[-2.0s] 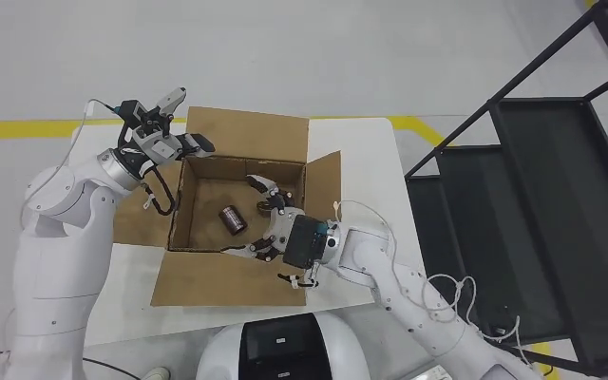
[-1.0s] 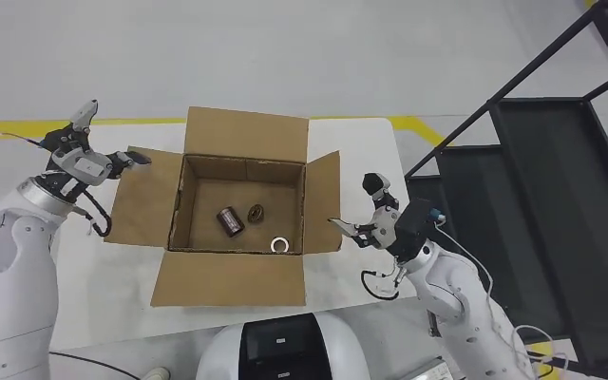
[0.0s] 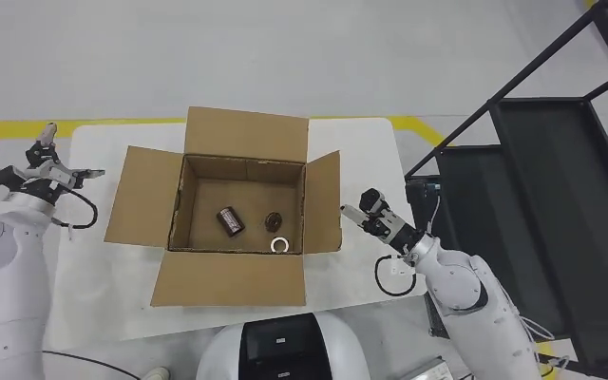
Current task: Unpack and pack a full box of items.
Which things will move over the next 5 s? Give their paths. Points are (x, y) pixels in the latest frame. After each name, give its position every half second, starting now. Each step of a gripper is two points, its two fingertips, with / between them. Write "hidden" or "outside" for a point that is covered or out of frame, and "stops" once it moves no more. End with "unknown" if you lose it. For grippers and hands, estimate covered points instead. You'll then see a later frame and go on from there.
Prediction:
robot's left gripper: (99, 167)/(48, 123) (143, 169)/(101, 123) (187, 180)/(160, 132) (207, 186)/(206, 145) (176, 144)/(137, 97) (152, 134)/(106, 88) (141, 139)/(92, 95) (154, 150)/(98, 106) (161, 131)/(122, 89) (169, 124)/(146, 92) (171, 125)/(152, 94)
robot's right gripper: (342, 210)/(364, 195) (322, 223)/(339, 206) (272, 228)/(293, 207) (267, 234)/(298, 207) (305, 258)/(327, 244) (297, 299)/(315, 286) (293, 260)/(290, 270) (297, 208)/(289, 230) (277, 205)/(278, 221) (273, 214)/(274, 226) (269, 220)/(274, 227)

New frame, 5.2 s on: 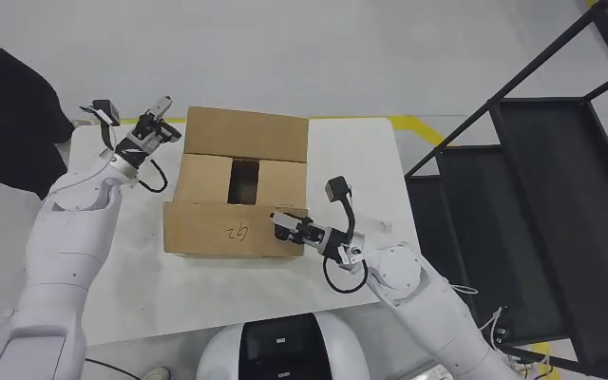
robot's left gripper: (176, 125)/(167, 98) (188, 124)/(178, 103) (196, 136)/(175, 116) (204, 160)/(189, 141) (203, 176)/(191, 156) (194, 190)/(192, 171) stops
robot's right gripper: (273, 216)/(277, 224) (275, 218)/(280, 226) (269, 223)/(276, 231) (273, 213)/(288, 219) (278, 204)/(294, 215) (280, 197)/(296, 209) (317, 179)/(328, 192) (322, 215)/(328, 239) (329, 197)/(322, 227) (347, 182)/(324, 207) (327, 180)/(307, 202)

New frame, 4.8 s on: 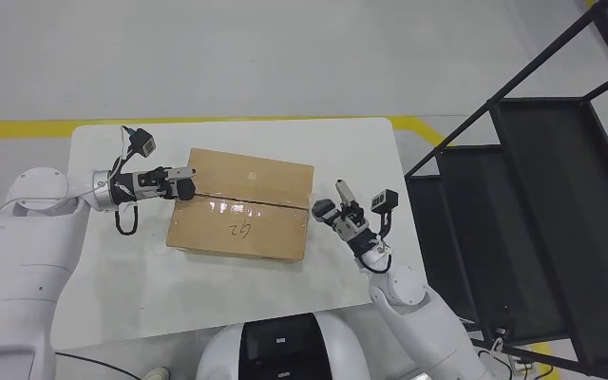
brown cardboard box: (241, 206) (241, 206) (241, 206) (241, 206) (241, 206) (241, 206) (241, 206) (241, 206) (245, 202) (246, 201) (260, 206)
clear tape strip: (350, 218) (341, 212) (315, 204) (316, 199) (324, 198) (332, 196) (339, 196) (342, 194) (330, 192) (323, 189) (332, 188)
robot's left gripper: (193, 190)/(192, 170) (193, 190)/(192, 170) (193, 190)/(192, 170) (193, 190)/(192, 170) (193, 190)/(192, 170) (193, 190)/(192, 170) (193, 190)/(192, 170) (193, 190)/(192, 170) (193, 190)/(192, 170) (167, 179)/(156, 160) (199, 203)/(202, 178)
robot's right gripper: (341, 181)/(316, 204) (304, 185)/(296, 203) (270, 196)/(282, 205) (284, 186)/(298, 198) (305, 155)/(311, 175) (318, 153)/(327, 168) (338, 162)/(347, 177) (349, 170)/(349, 170) (337, 176)/(337, 176) (326, 174)/(326, 174) (332, 169)/(332, 169)

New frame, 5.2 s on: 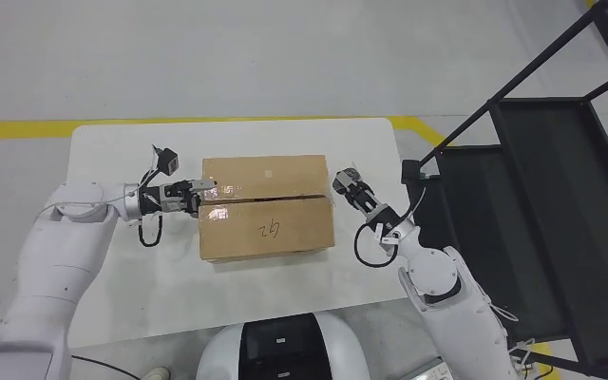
brown cardboard box: (266, 208) (280, 211) (288, 215) (290, 216) (292, 216) (293, 216) (293, 216) (292, 216) (289, 217) (287, 217) (282, 218)
clear tape strip: (336, 188) (348, 186) (363, 185) (373, 185) (381, 185) (382, 184) (371, 187) (354, 192) (342, 195) (329, 198) (322, 198)
robot's left gripper: (210, 206)/(214, 182) (220, 202)/(219, 178) (230, 208)/(220, 191) (233, 210)/(211, 194) (241, 216)/(225, 198) (242, 221)/(235, 200) (242, 222)/(243, 201) (246, 220)/(249, 199) (247, 212)/(240, 189) (224, 203)/(193, 184) (213, 206)/(177, 192)
robot's right gripper: (336, 172)/(336, 172) (327, 181)/(327, 181) (370, 157)/(370, 157) (395, 155)/(395, 155) (411, 158)/(411, 158) (414, 159)/(414, 159) (385, 158)/(386, 159) (335, 183)/(335, 184) (314, 195)/(314, 195) (302, 200)/(302, 200) (293, 199)/(302, 199)

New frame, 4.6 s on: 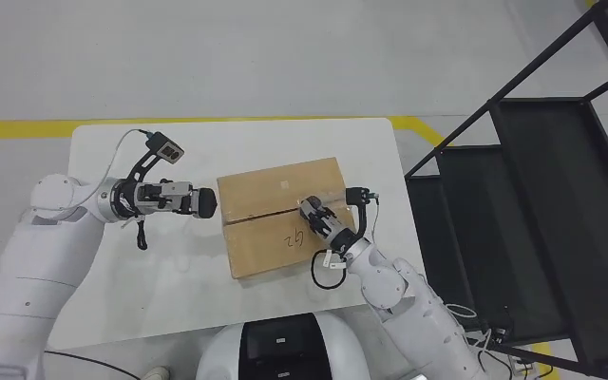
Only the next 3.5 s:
clear tape strip: (327, 199) (321, 198) (304, 204) (291, 211) (282, 216) stops
robot's left gripper: (219, 204)/(186, 187) (213, 206)/(178, 192) (212, 205)/(177, 191) (209, 204)/(173, 192) (211, 204)/(176, 191) (208, 204)/(172, 192) (207, 201)/(168, 189) (171, 165)/(109, 149)
robot's right gripper: (300, 201)/(301, 201) (288, 200)/(304, 197) (261, 215)/(294, 202) (234, 232)/(268, 210) (217, 244)/(252, 217) (199, 253)/(236, 220) (237, 215)/(260, 194) (367, 154)/(366, 160)

